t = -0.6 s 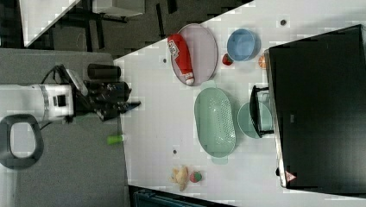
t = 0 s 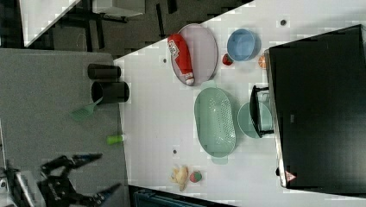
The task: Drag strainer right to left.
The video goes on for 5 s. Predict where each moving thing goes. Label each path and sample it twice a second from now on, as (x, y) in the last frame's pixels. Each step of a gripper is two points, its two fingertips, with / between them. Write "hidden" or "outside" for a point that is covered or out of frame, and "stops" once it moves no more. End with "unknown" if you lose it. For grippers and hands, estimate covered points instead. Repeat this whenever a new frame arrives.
green oval strainer: (215, 122) (215, 122) (215, 122) (215, 123) (214, 124) (210, 124) (206, 124) (195, 125) (183, 127) (174, 126) (167, 125)
black robot gripper: (102, 155)/(121, 184) (143, 137)/(156, 164) (183, 118)/(191, 143) (209, 107)/(214, 130) (215, 112)/(219, 133) (212, 113)/(216, 134) (206, 112)/(209, 133) (194, 114)/(197, 134) (182, 116)/(185, 135) (173, 116)/(176, 135) (166, 115)/(168, 134)

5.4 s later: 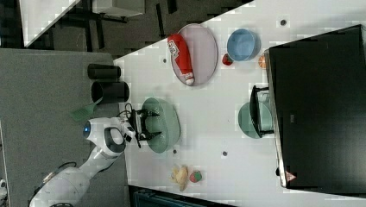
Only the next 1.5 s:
green oval strainer: (160, 125) (158, 126) (155, 127) (153, 129)
black robot gripper: (160, 115)/(162, 133) (155, 118)/(158, 135) (151, 120)/(154, 137) (147, 122)/(150, 140)

